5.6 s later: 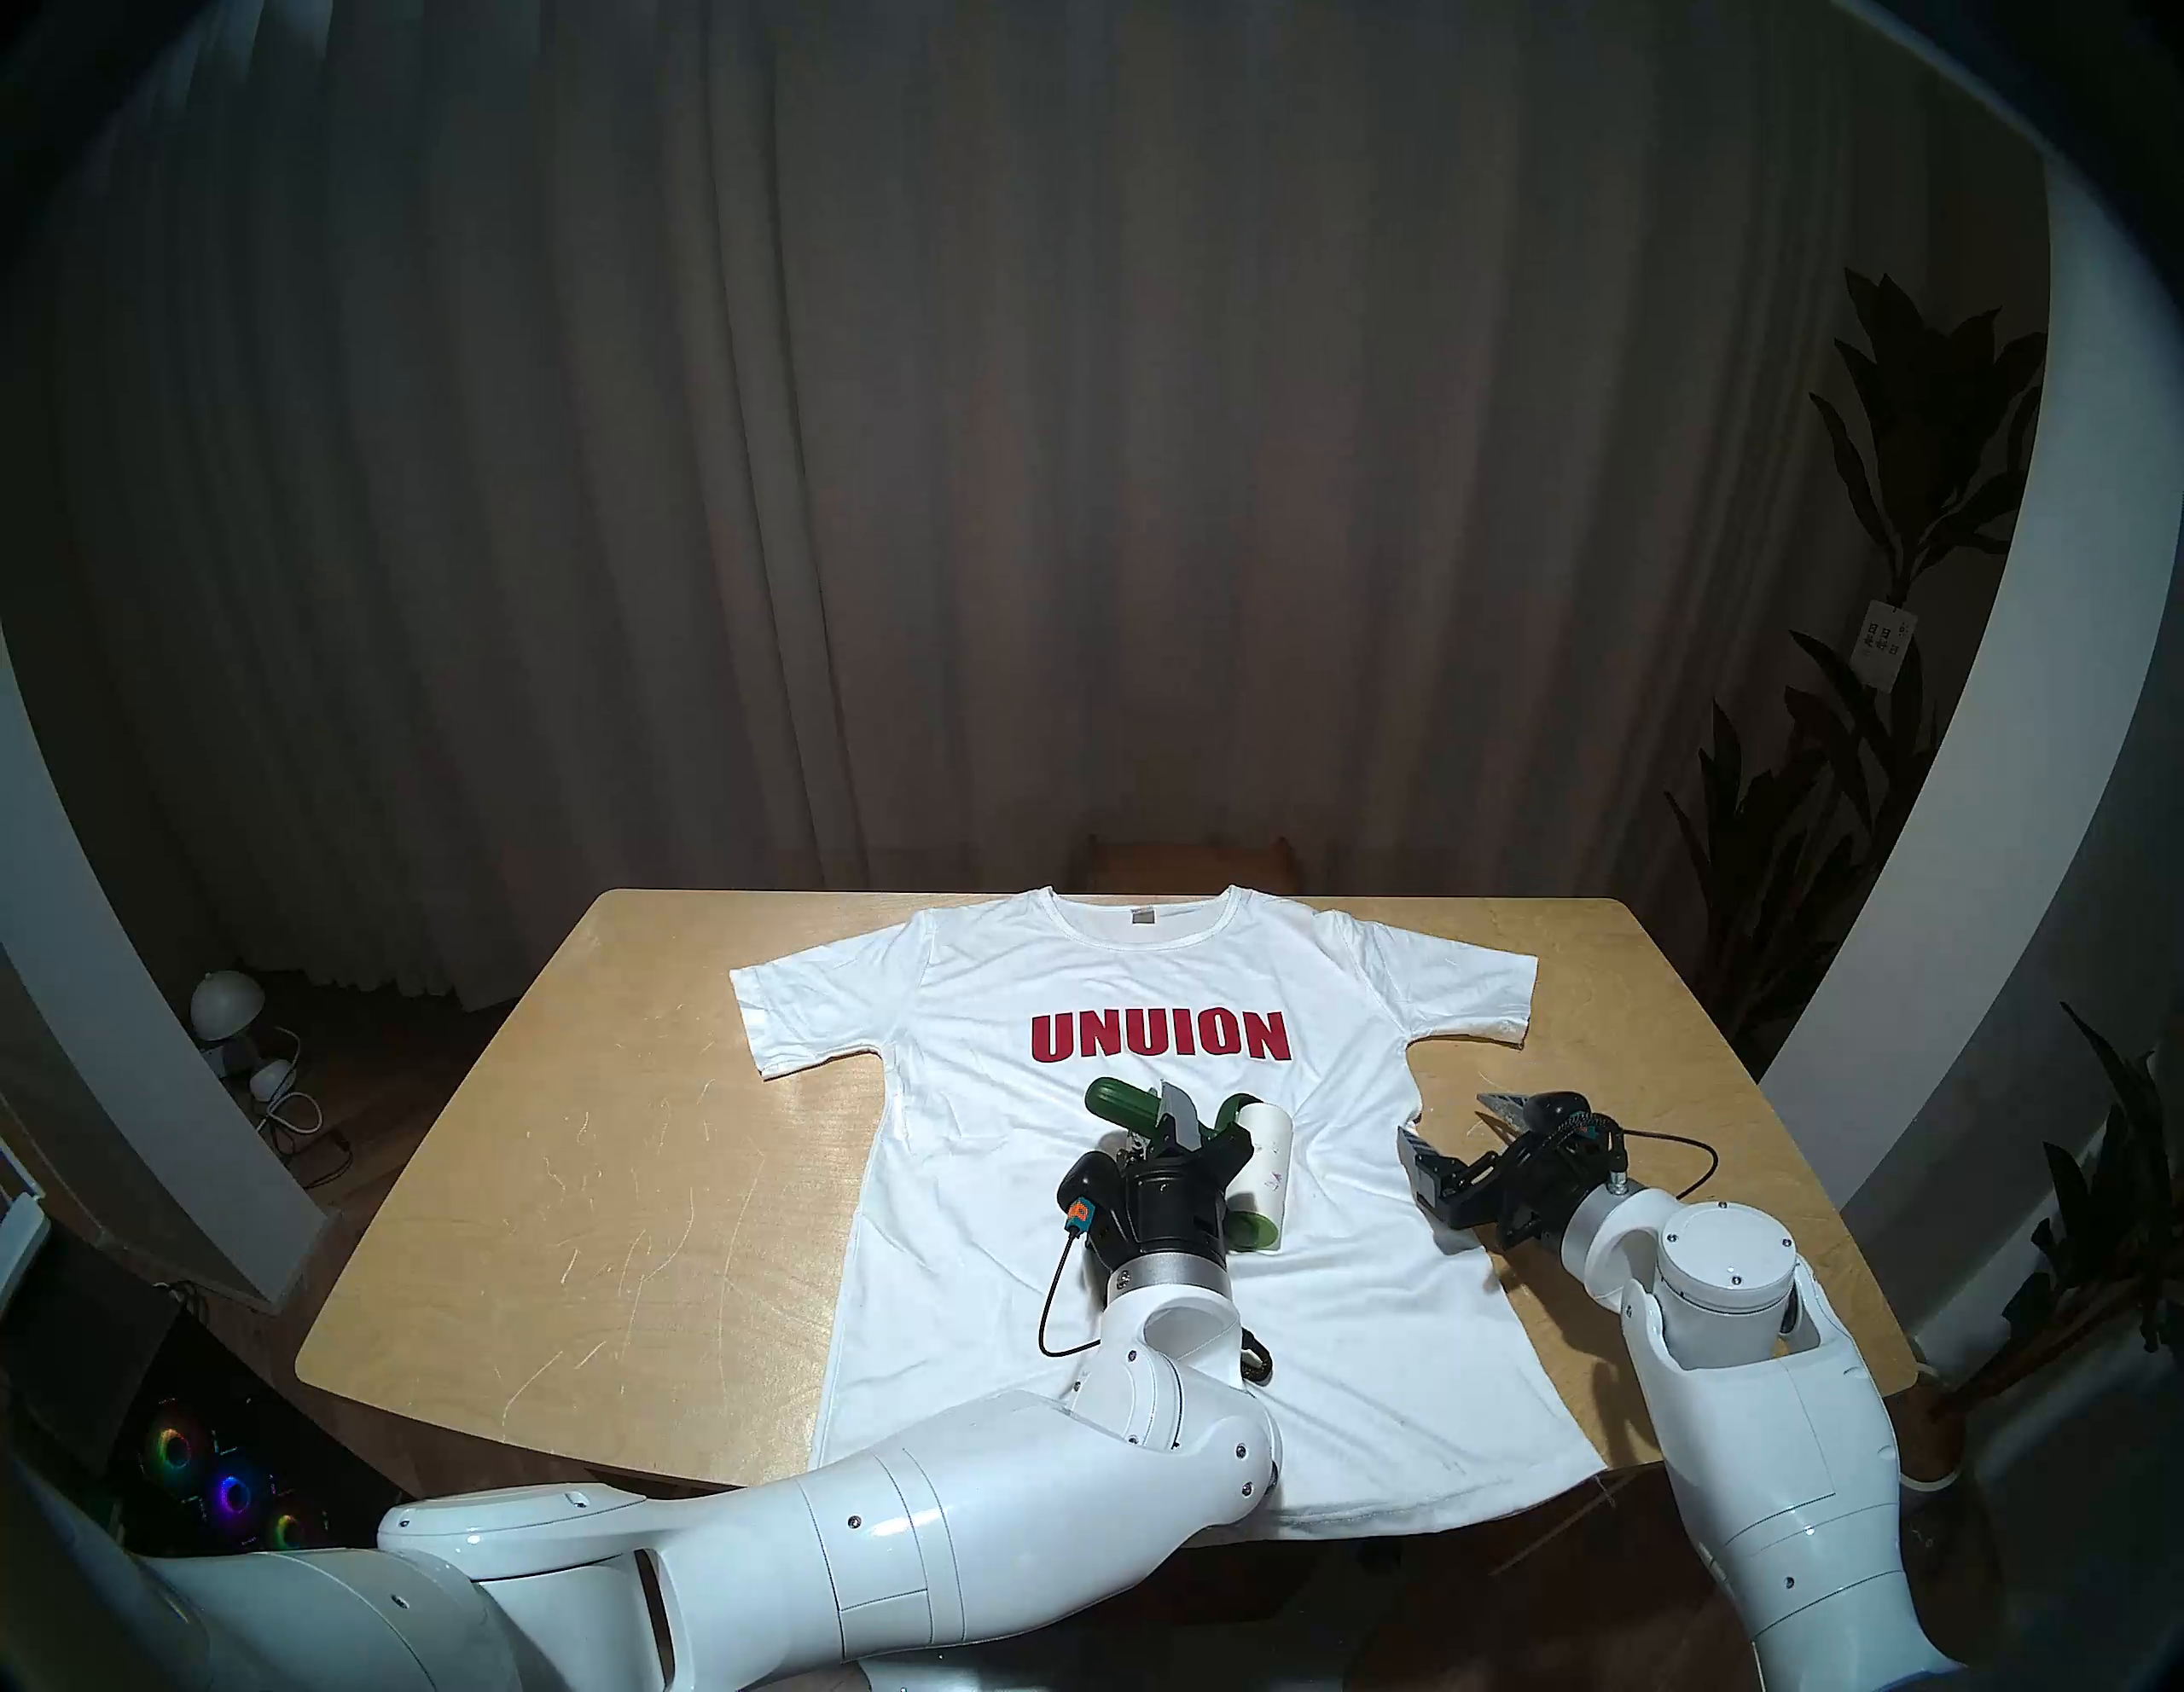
green lint roller: (1215, 1156) (1208, 1153) (1191, 1153) (1174, 1153) (1152, 1146) (1130, 1139) (1127, 1139) stops
robot's left gripper: (1160, 1096)/(1170, 1089) (1152, 1096)/(1161, 1088) (1134, 1095)/(1144, 1087) (1114, 1098)/(1123, 1090) (1092, 1092)/(1100, 1083) (1070, 1088)/(1078, 1078) (1068, 1088)/(1076, 1079) (1071, 1086)/(1079, 1077) (1072, 1084)/(1081, 1076) (1067, 1084)/(1075, 1075) (1055, 1090)/(1062, 1080)
robot's right gripper: (1473, 1097)/(1398, 1128) (1475, 1113)/(1402, 1156) (1486, 1104)/(1414, 1149) (1486, 1098)/(1414, 1144) (1487, 1096)/(1414, 1141) (1487, 1095)/(1415, 1140) (1487, 1103)/(1411, 1135) (1464, 1077)/(1387, 1104) (1407, 1114)/(1333, 1143) (1400, 1094)/(1327, 1129) (1431, 1105)/(1358, 1143)

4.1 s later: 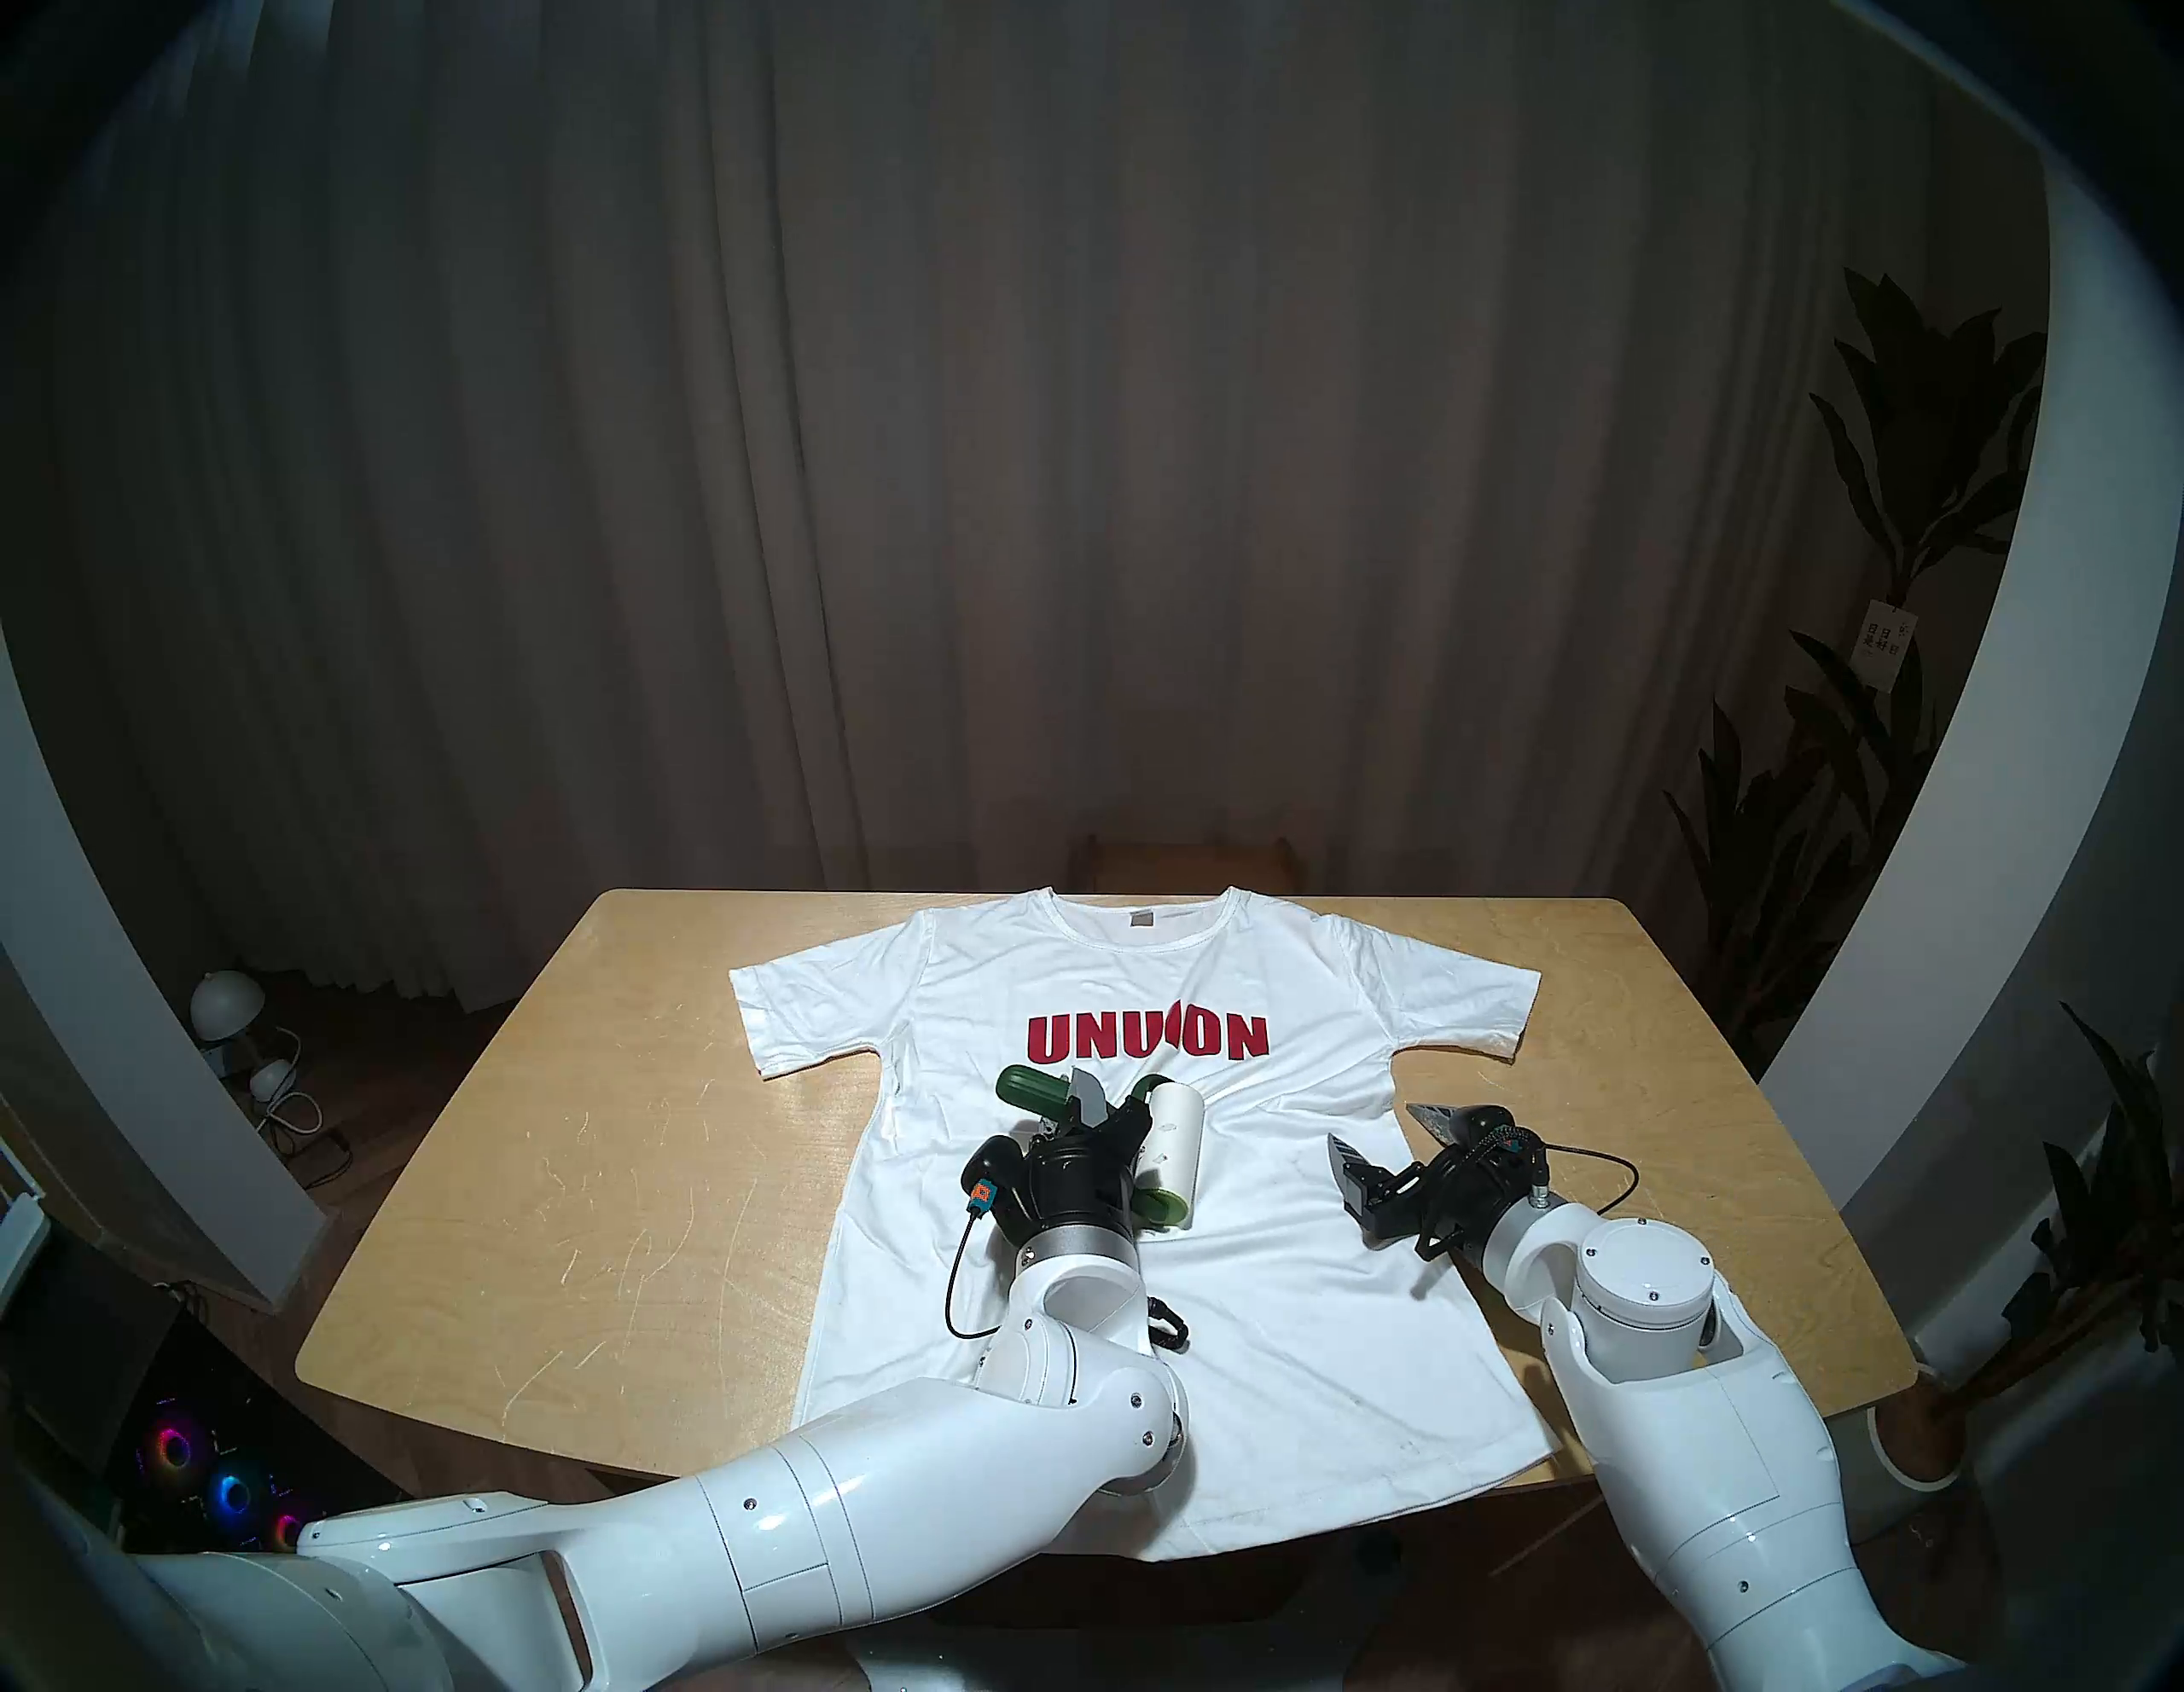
green lint roller: (1126, 1139) (1118, 1139) (1109, 1139) (1087, 1146) (1065, 1153) (1017, 1126) (1010, 1122) (969, 1160) (928, 1153) (884, 1160) (867, 1120)
robot's left gripper: (1072, 1084)/(1081, 1076) (1063, 1085)/(1071, 1076) (1049, 1091)/(1056, 1081) (1029, 1094)/(1035, 1085) (1013, 1093)/(1019, 1085) (960, 1070)/(964, 1061) (952, 1071)/(955, 1062) (918, 1098)/(924, 1091) (883, 1082)/(891, 1076) (839, 1090)/(847, 1083) (806, 1049)/(815, 1042)
robot's right gripper: (1402, 1110)/(1328, 1139) (1409, 1096)/(1337, 1133) (1434, 1105)/(1360, 1144) (1439, 1105)/(1364, 1144) (1440, 1101)/(1364, 1140) (1439, 1098)/(1361, 1137) (1444, 1098)/(1364, 1136) (1461, 1095)/(1381, 1130) (1484, 1092)/(1403, 1123) (1492, 1090)/(1411, 1118) (1505, 1092)/(1423, 1120)

